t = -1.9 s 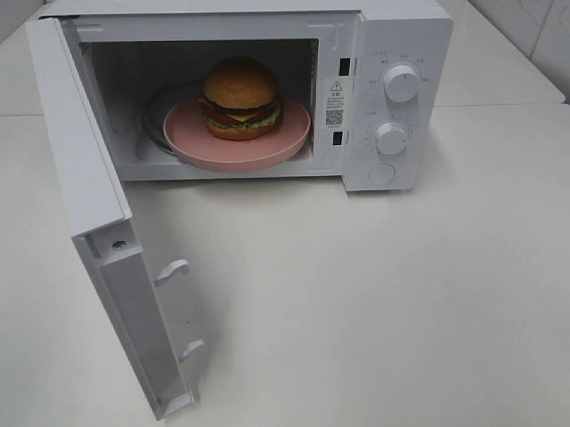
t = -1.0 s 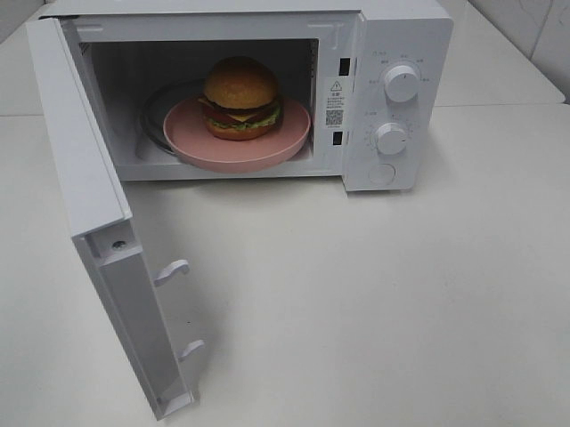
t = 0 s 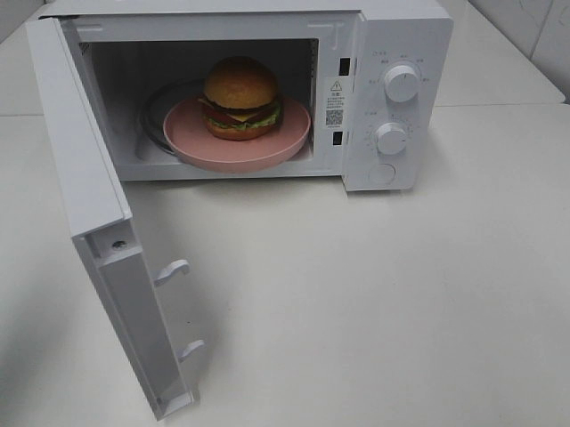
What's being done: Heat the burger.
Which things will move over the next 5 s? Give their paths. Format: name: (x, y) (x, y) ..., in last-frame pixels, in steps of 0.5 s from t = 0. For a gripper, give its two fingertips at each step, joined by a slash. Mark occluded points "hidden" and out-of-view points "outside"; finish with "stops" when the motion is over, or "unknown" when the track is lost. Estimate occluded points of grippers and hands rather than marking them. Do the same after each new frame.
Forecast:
white microwave door: (107, 206) (107, 206) (107, 206) (138, 187) (202, 142) (212, 115) (212, 114) (210, 111) stops
left gripper: outside outside (25, 158)/(25, 146) (72, 146)/(72, 132) (118, 123)/(121, 112) (180, 122)/(184, 111) (252, 123)/(256, 110) (316, 124)/(320, 110) (340, 124)/(345, 111) (280, 128)/(290, 105) (164, 135)/(182, 96)

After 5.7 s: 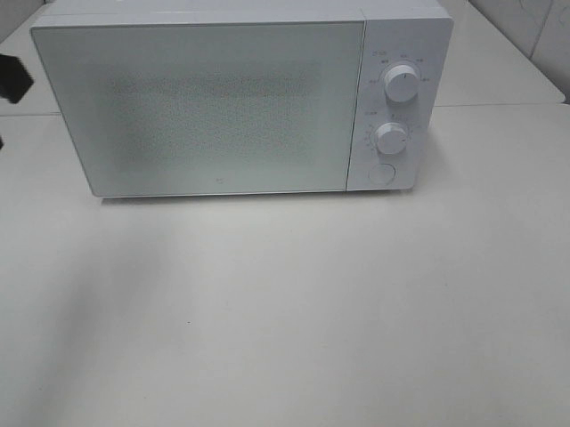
right gripper: outside outside outside outside outside outside (509, 91)/(513, 70) (453, 108)/(449, 82) (413, 133)/(417, 102) (369, 164)/(379, 132) (360, 177)/(374, 143)

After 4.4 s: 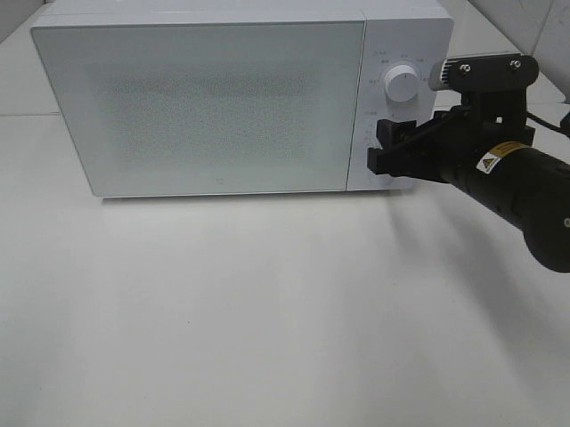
right gripper: (370, 162)/(380, 130) (362, 174)/(375, 141) (355, 182)/(371, 147) (355, 169)/(374, 135) (352, 170)/(370, 137) (351, 175)/(372, 142) (352, 168)/(377, 140) (357, 154)/(380, 138) (371, 143)/(385, 145) (386, 131)/(389, 152) (387, 126)/(389, 161)

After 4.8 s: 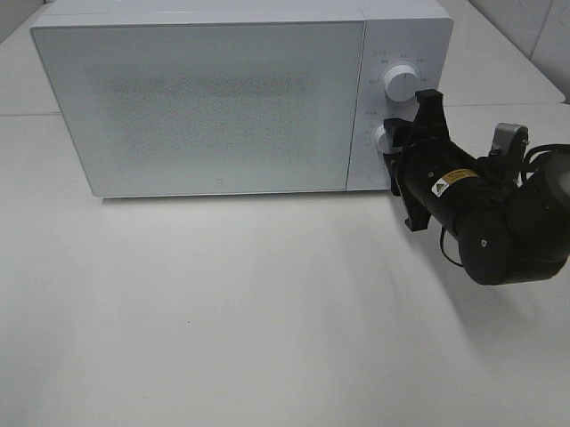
right gripper: (395, 125)/(392, 157) (375, 127)/(384, 167) (335, 138)/(346, 172) (338, 154)/(354, 150) (405, 139)/(428, 142) (462, 115)/(485, 150) outside outside outside outside outside

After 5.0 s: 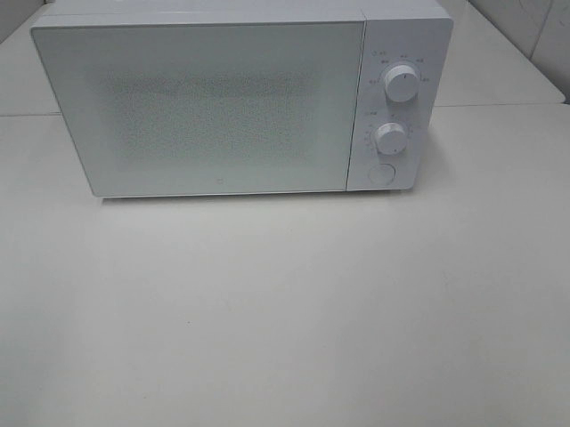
right gripper: outside outside outside outside outside (517, 105)/(520, 89) (436, 126)/(438, 112) (350, 183)/(351, 171) (347, 187)/(350, 180) (365, 178)/(369, 177) (383, 169)/(389, 174)

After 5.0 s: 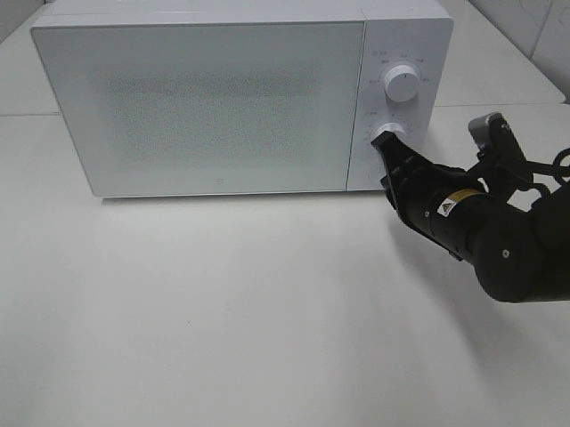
white microwave door: (208, 108) (208, 108) (208, 108) (208, 108) (208, 108) (206, 118) (205, 130) (162, 180) (133, 197) stops
right gripper: (383, 169)/(389, 174) (382, 169)/(388, 174) (381, 169)/(387, 174) (379, 169)/(385, 174) (379, 169)/(385, 174) (379, 169)/(385, 174) (379, 169)/(385, 174) (379, 169)/(385, 174) (383, 172)/(389, 177) (333, 191)/(337, 183) (331, 224)/(332, 214)

